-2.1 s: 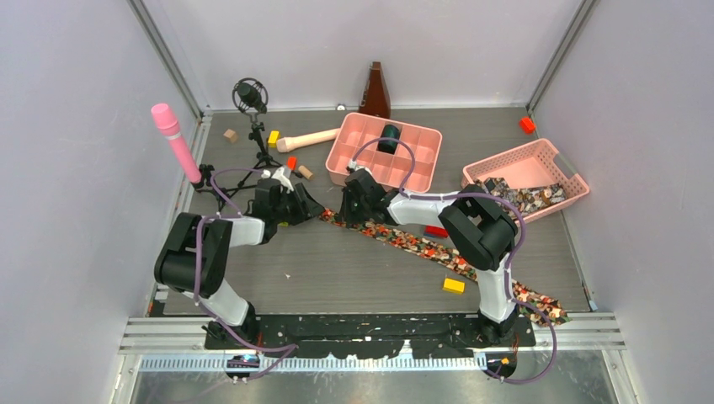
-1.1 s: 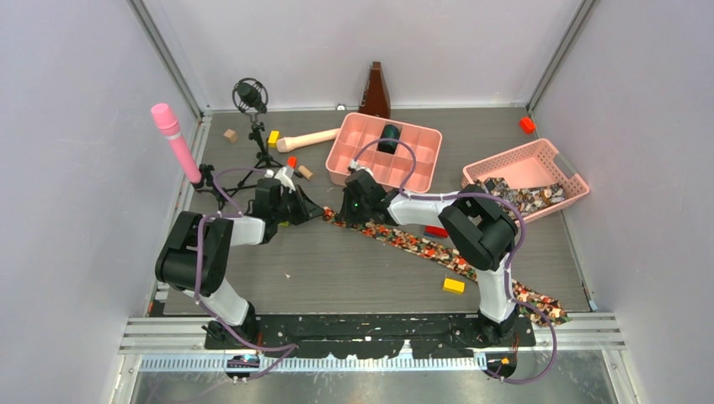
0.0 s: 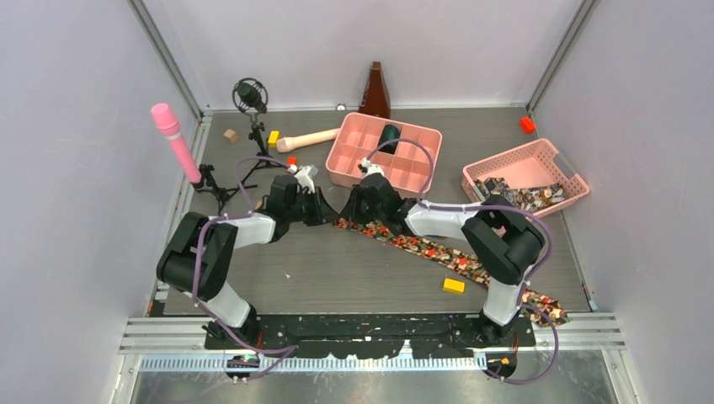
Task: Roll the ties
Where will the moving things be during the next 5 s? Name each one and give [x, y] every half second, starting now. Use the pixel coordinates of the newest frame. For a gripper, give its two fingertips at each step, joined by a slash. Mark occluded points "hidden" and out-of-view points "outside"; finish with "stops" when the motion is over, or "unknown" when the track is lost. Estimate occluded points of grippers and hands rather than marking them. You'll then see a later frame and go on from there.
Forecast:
robot's right gripper: [341, 215]/[343, 215] [347, 208]/[349, 208] [351, 210]/[352, 210] [346, 215]/[346, 215] [346, 218]/[346, 218] [350, 219]/[350, 219] [350, 219]/[351, 219] [351, 219]/[351, 219] [351, 218]/[351, 218] [352, 219]/[352, 219] [358, 214]/[358, 214]

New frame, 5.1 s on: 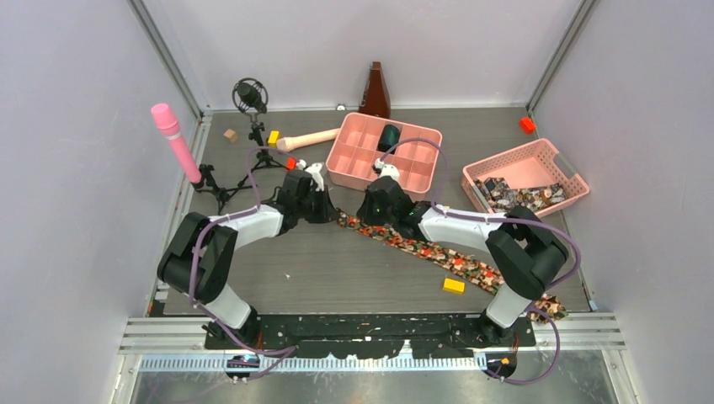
robot's left gripper: [336, 215]/[337, 215] [324, 210]/[325, 210] [322, 206]/[323, 206] [325, 207]/[326, 208] [331, 210]/[332, 211] [337, 213]/[339, 215] [340, 215]/[349, 222] [344, 217]/[350, 221] [342, 214]/[349, 217] stops
robot's right gripper: [359, 214]/[359, 214] [371, 216]/[371, 216] [384, 209]/[385, 209] [401, 205]/[401, 205] [406, 203]/[406, 203] stops

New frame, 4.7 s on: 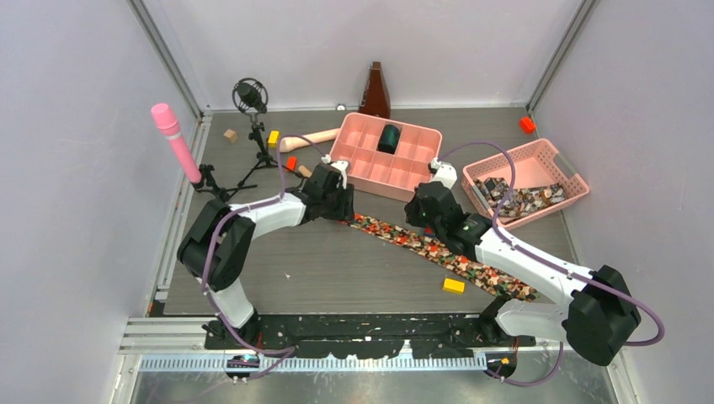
robot's left gripper: [343, 214]/[354, 216] [342, 215]/[353, 216] [341, 215]/[352, 217] [342, 213]/[347, 214] [342, 213]/[343, 213] [341, 213]/[342, 213] [341, 214]/[342, 214] [341, 215]/[341, 215] [339, 214]/[340, 214] [322, 211]/[336, 209] [328, 213]/[343, 210]
robot's right gripper: [408, 208]/[408, 208] [408, 208]/[408, 208] [403, 210]/[403, 210] [391, 213]/[392, 213] [373, 211]/[373, 211] [353, 206]/[353, 206] [345, 208]/[345, 208] stops

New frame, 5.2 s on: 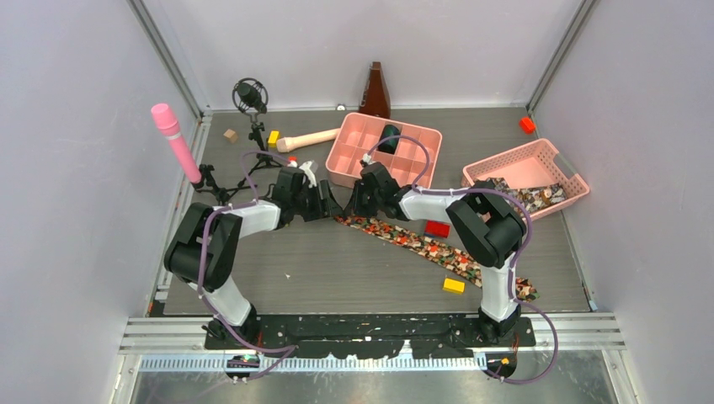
robot's left gripper: [329, 215]/[342, 211] [333, 215]/[341, 213] [335, 215]/[338, 214] [329, 215]/[333, 215] [323, 214]/[327, 215] [324, 213]/[328, 215] [330, 216]/[333, 219] [330, 217]/[339, 225] [334, 219]/[345, 228] stops
robot's right gripper: [345, 214]/[346, 214] [346, 215]/[347, 215] [349, 216]/[350, 216] [362, 203]/[364, 203] [390, 200]/[392, 200] [393, 203]/[395, 203] stops

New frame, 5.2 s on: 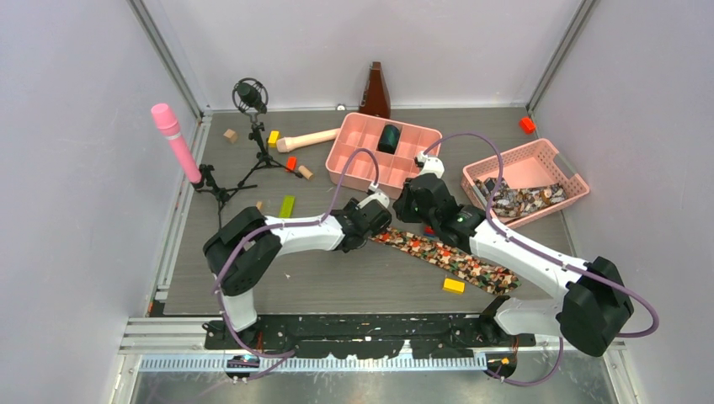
robot's left gripper: [340, 222]/[350, 229] [339, 219]/[350, 224] [340, 221]/[349, 224] [341, 222]/[345, 222] [343, 222]/[344, 222] [342, 221]/[343, 221] [341, 220]/[342, 220] [329, 214]/[342, 213] [326, 219]/[341, 215] [336, 220]/[340, 219] [333, 220]/[337, 220]
robot's right gripper: [395, 205]/[398, 206] [394, 207]/[397, 207] [391, 207]/[395, 207] [377, 211]/[381, 211] [359, 206]/[360, 206] [347, 215]/[347, 215] [345, 218]/[345, 218] [344, 218]/[345, 218] [345, 218]/[345, 218] [345, 219]/[345, 219] [349, 215]/[353, 216]

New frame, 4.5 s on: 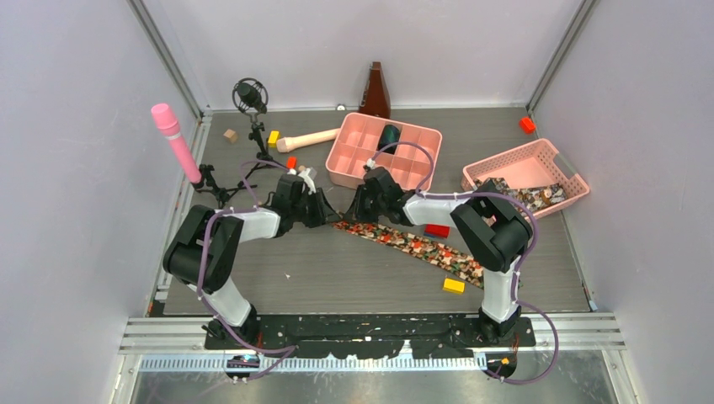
floral patterned tie: [427, 251] [427, 251] [423, 250] [414, 249] stops
robot's left gripper: [336, 220]/[340, 219] [333, 220]/[337, 220] [325, 218]/[329, 219] [312, 215]/[317, 217] [318, 216]/[323, 218] [323, 219]/[328, 223] [328, 222]/[339, 229] [335, 225]/[343, 230] [335, 223]/[346, 229] [335, 218]/[348, 223] [322, 210]/[336, 213]
robot's right gripper: [345, 219]/[345, 219] [349, 214]/[353, 215] [364, 209]/[368, 209] [373, 211]/[378, 212] [374, 212]/[379, 212] [387, 207]/[392, 207] [390, 206]/[395, 207] [390, 206]/[396, 207] [390, 206]/[396, 207] [390, 206]/[396, 207] [384, 210]/[389, 211]

